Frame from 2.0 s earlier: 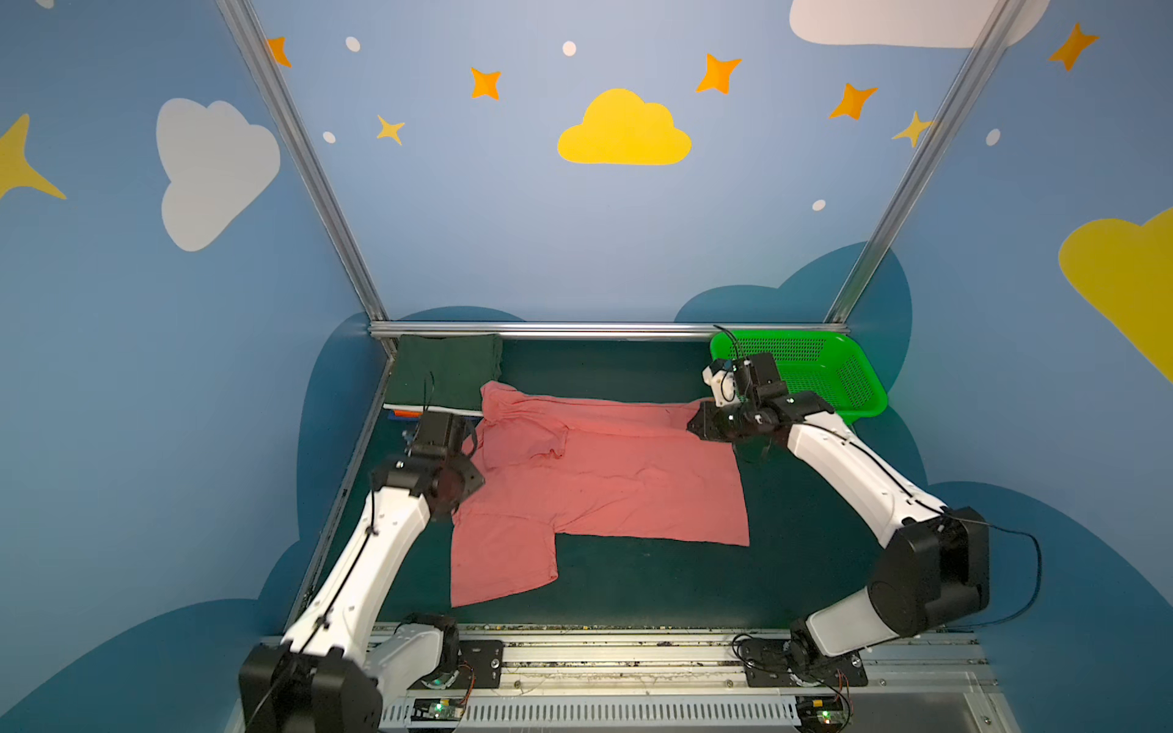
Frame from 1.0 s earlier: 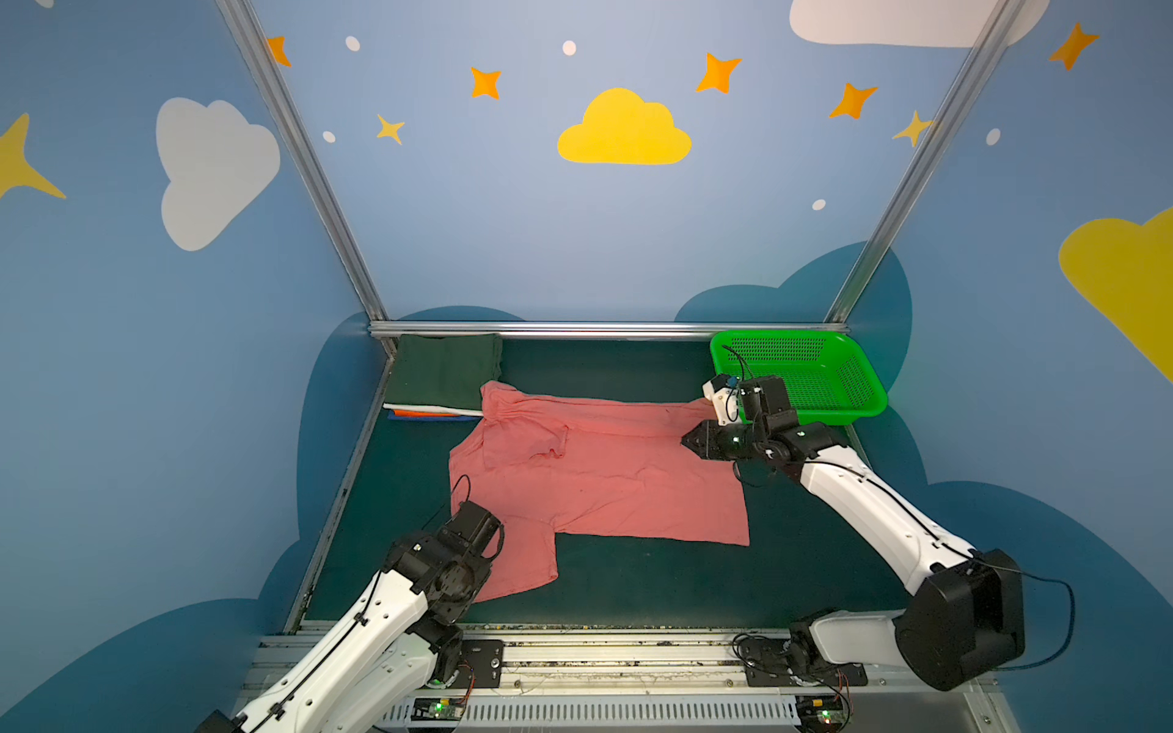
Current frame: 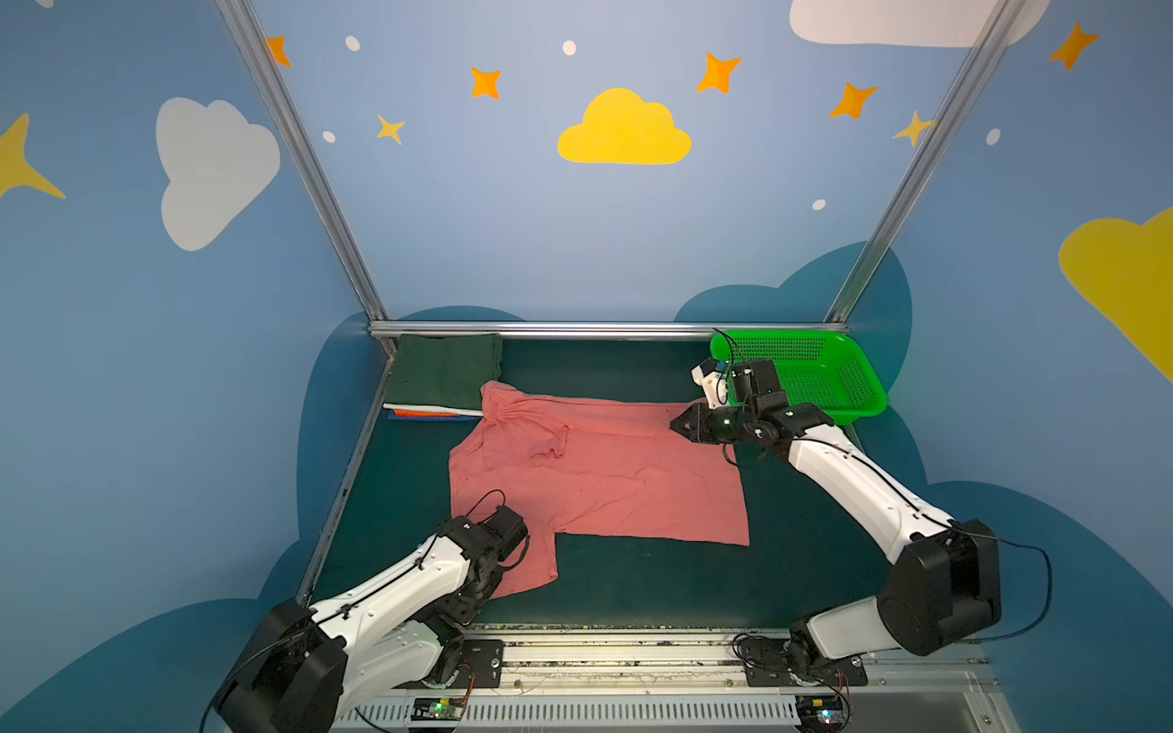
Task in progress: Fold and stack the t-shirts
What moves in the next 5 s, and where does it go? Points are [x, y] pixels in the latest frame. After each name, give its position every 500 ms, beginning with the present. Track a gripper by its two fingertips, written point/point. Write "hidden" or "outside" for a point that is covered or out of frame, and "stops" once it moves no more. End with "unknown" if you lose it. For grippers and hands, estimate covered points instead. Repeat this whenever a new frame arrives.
pink t-shirt: [583, 480] [583, 480] [585, 478] [586, 476] [586, 475] [586, 475] [589, 470] [592, 459] [596, 447] stops
left gripper: [460, 608]/[471, 605] [467, 603]/[472, 601] [471, 588]/[476, 586] [472, 577]/[478, 576] [470, 573]/[475, 571] [469, 572]/[475, 570] [468, 556]/[473, 554] [477, 485]/[483, 483] [492, 425]/[497, 424] [497, 403]/[503, 401] [501, 396]/[512, 393]
right gripper: [669, 425]/[674, 432] [679, 442]/[687, 451] [709, 492]/[729, 505] [729, 525]/[755, 539] [734, 533]/[758, 546] [733, 535]/[750, 544] [735, 532]/[740, 536] [735, 491]/[740, 494] [731, 459]/[737, 463] [727, 445]/[733, 449] [724, 440]/[737, 446]

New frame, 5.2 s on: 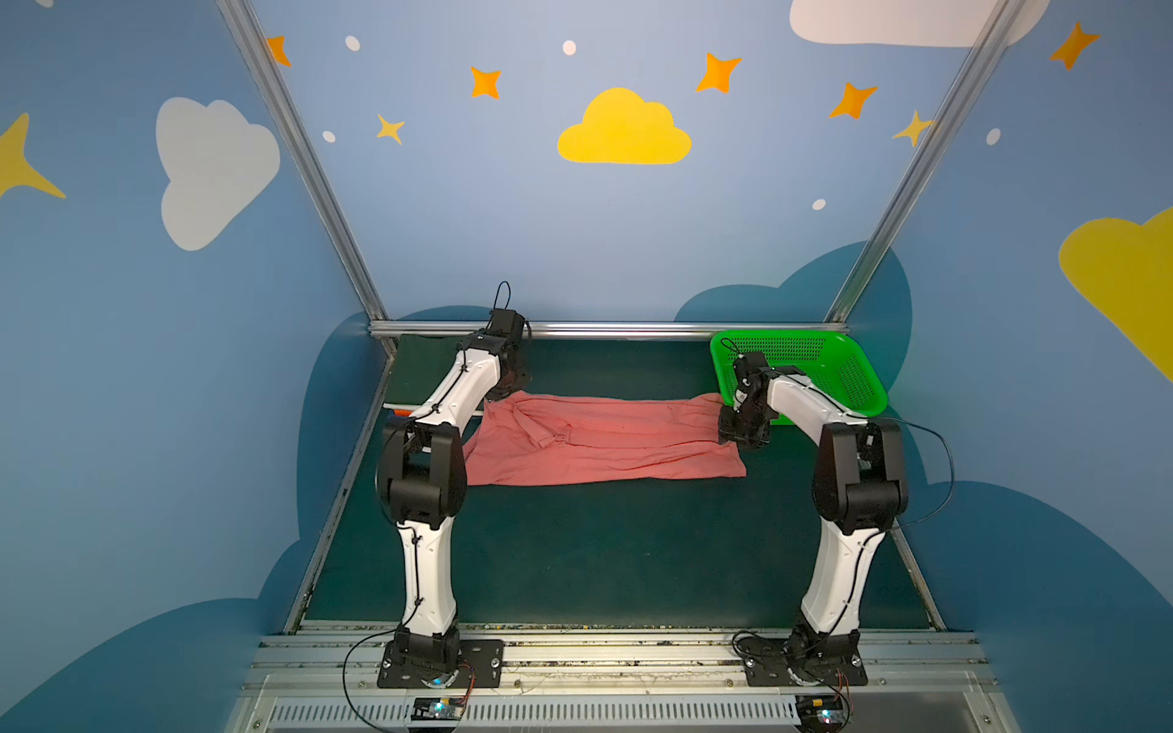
left gripper: [502, 394]/[515, 390] [493, 402]/[512, 397] [501, 442]/[525, 430] [517, 436]/[541, 422] [524, 412]/[547, 399] [524, 383]/[546, 374] [496, 431]/[517, 419] [496, 440]/[510, 430] [503, 412]/[510, 407] [502, 395]/[512, 388] [500, 404]/[517, 392]
right gripper: [722, 438]/[739, 445] [713, 442]/[733, 452] [701, 438]/[723, 449] [704, 433]/[725, 442] [709, 431]/[729, 440] [711, 432]/[731, 442] [707, 432]/[727, 442] [709, 433]/[729, 443] [712, 436]/[730, 445] [707, 426]/[725, 436] [690, 405]/[709, 415]

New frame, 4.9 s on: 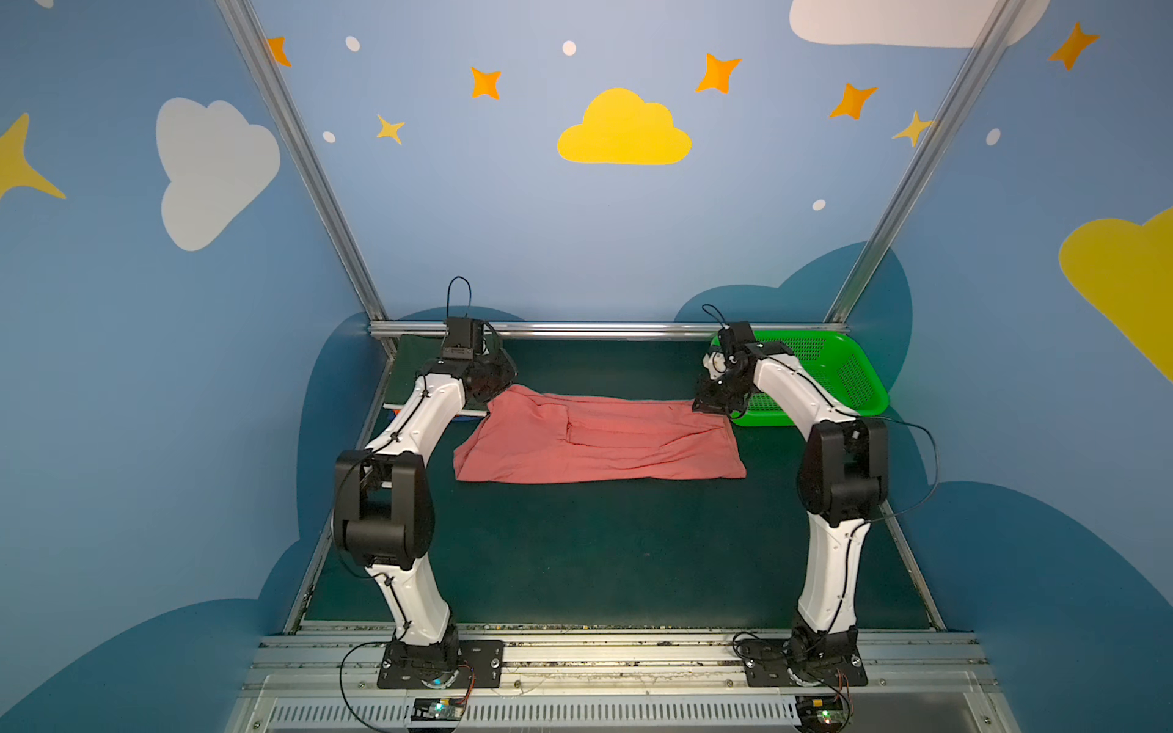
pink t-shirt: [598, 440] [598, 440] [613, 460] [628, 481] [633, 492] [621, 491] stops
left gripper: [493, 394]/[510, 383] [526, 445]/[544, 429] [560, 431]/[574, 419] [594, 417]/[604, 409] [614, 407]/[622, 402] [616, 403]/[625, 398] [608, 392]/[623, 382] [576, 490]/[592, 477] [559, 588]/[576, 574] [567, 612]/[581, 601] [569, 596]/[576, 592]
right gripper: [695, 403]/[713, 414] [673, 412]/[693, 420] [674, 460]/[690, 467] [675, 508]/[687, 514] [665, 540]/[675, 546] [636, 548]/[647, 553] [644, 540]/[655, 552] [672, 569]/[682, 584] [683, 592]/[692, 607] [683, 600]/[691, 611] [685, 587]/[691, 593]

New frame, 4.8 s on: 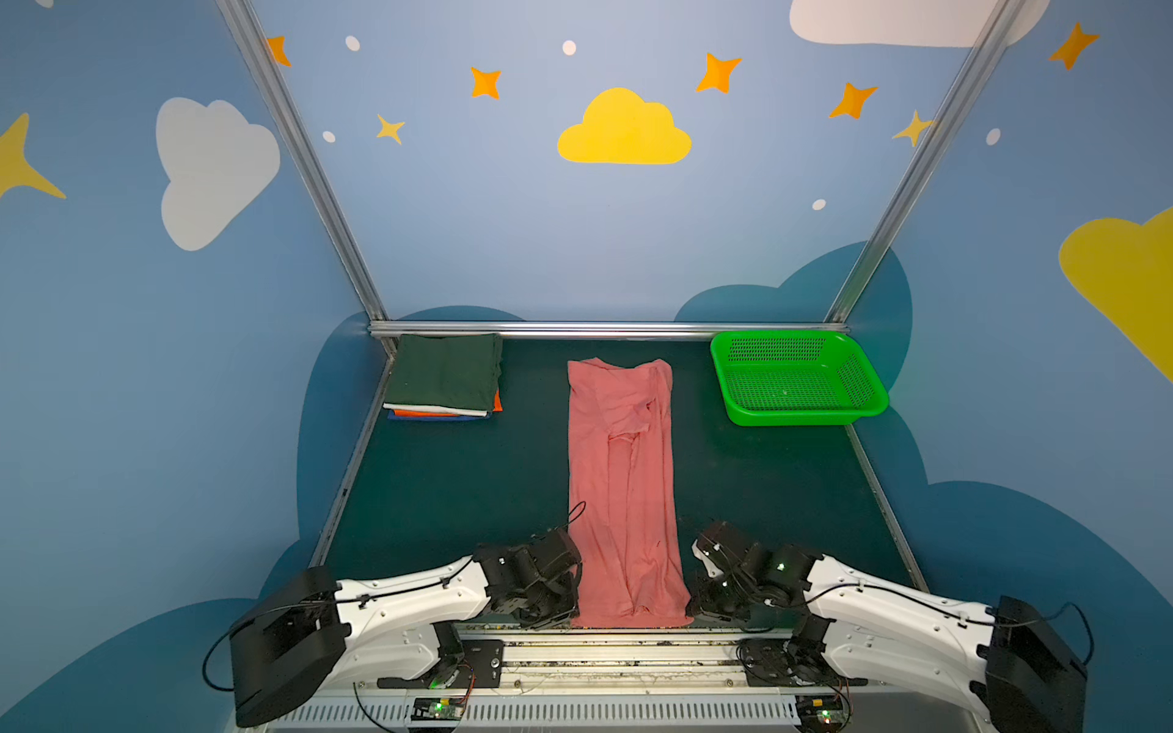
pink t-shirt: [623, 497] [623, 478] [622, 459] [621, 440] stops
left gripper: [568, 619]/[575, 616] [570, 560]/[576, 556] [572, 501]/[577, 497] [574, 442]/[577, 438] [574, 427]/[579, 423] [572, 427]/[579, 423] [577, 423]/[592, 407] [557, 421]/[574, 401] [559, 473]/[579, 453] [566, 498]/[585, 482] [574, 500]/[579, 495]
right gripper: [687, 610]/[693, 616] [682, 552]/[687, 558] [677, 494]/[682, 500] [673, 436]/[676, 442] [667, 423]/[671, 427] [665, 427]/[671, 432] [660, 414]/[674, 427] [680, 407]/[691, 427] [674, 465]/[693, 484] [663, 487]/[678, 502] [667, 495]/[673, 500]

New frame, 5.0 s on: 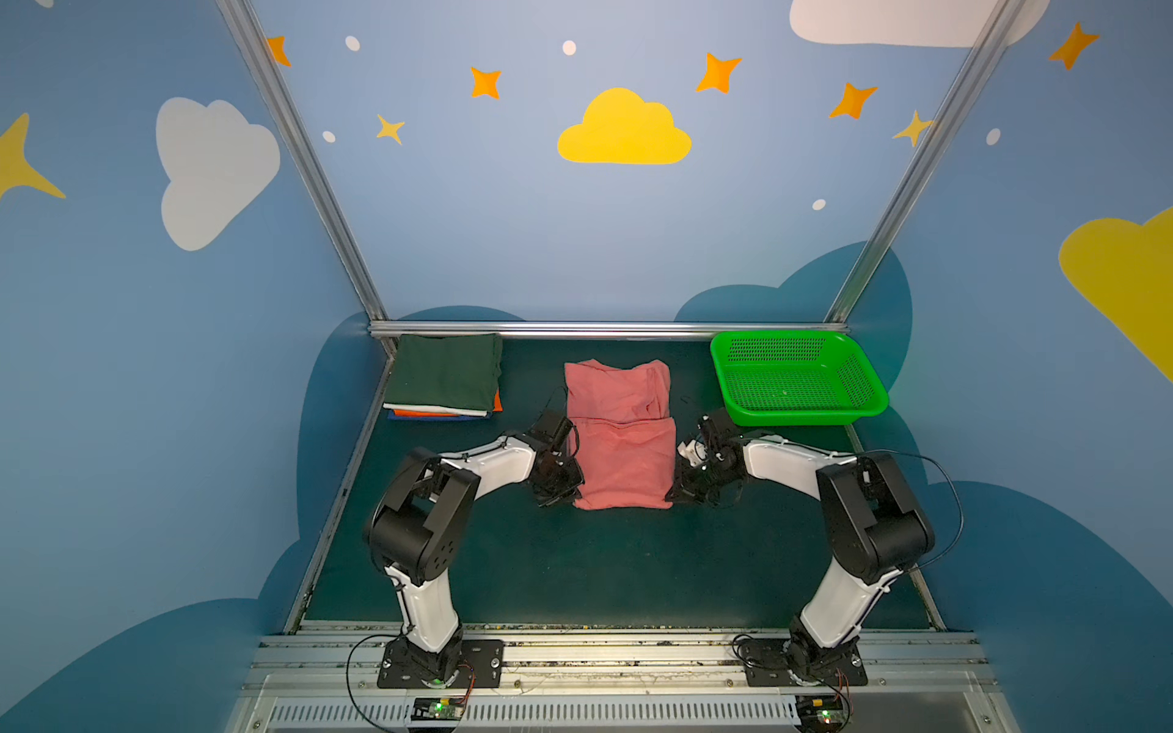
pink t-shirt: [619, 436] [621, 473] [627, 471] [634, 470] [633, 460] [629, 443] stops
left gripper: [574, 500]/[579, 495] [575, 541]/[581, 535] [579, 516]/[584, 511] [582, 492]/[587, 486] [583, 455]/[588, 449] [587, 410]/[593, 405] [581, 385]/[598, 371] [587, 396]/[602, 384] [593, 421]/[610, 413] [598, 408]/[614, 401] [582, 400]/[596, 393]
right gripper: [667, 495]/[673, 500] [676, 535]/[682, 541] [686, 513]/[691, 518] [696, 491]/[700, 496] [694, 457]/[698, 462] [687, 421]/[692, 427] [680, 395]/[694, 408] [680, 401]/[695, 411] [657, 419]/[673, 426] stops

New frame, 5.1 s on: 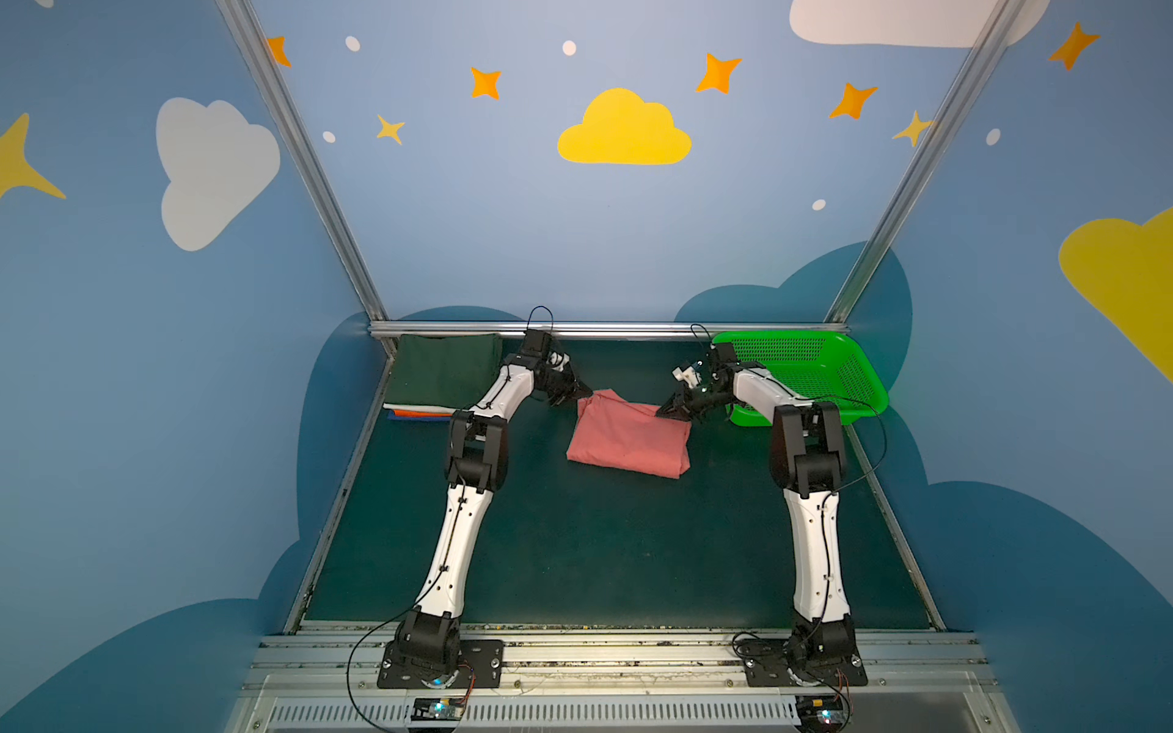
pink t-shirt: [629, 434] [629, 434] [629, 438] [629, 438] [629, 438] [629, 438] [618, 430] [605, 420] [592, 410] [565, 394] [521, 355]
left gripper: [577, 399]/[592, 392] [588, 385]/[607, 374] [595, 417]/[614, 408] [588, 398]/[607, 388] [566, 419]/[585, 405] [580, 429]/[603, 416] [575, 421]/[594, 410] [565, 409]/[578, 401] [555, 398]/[563, 392] [542, 373]/[549, 369] [515, 332]/[523, 328]
right gripper: [656, 412]/[671, 418] [651, 396]/[667, 405] [639, 450]/[657, 457] [651, 439]/[668, 448] [676, 441]/[695, 452] [658, 434]/[686, 443] [661, 432]/[687, 442] [670, 431]/[692, 443] [678, 431]/[697, 443] [687, 431]/[706, 443] [689, 431]/[707, 443]

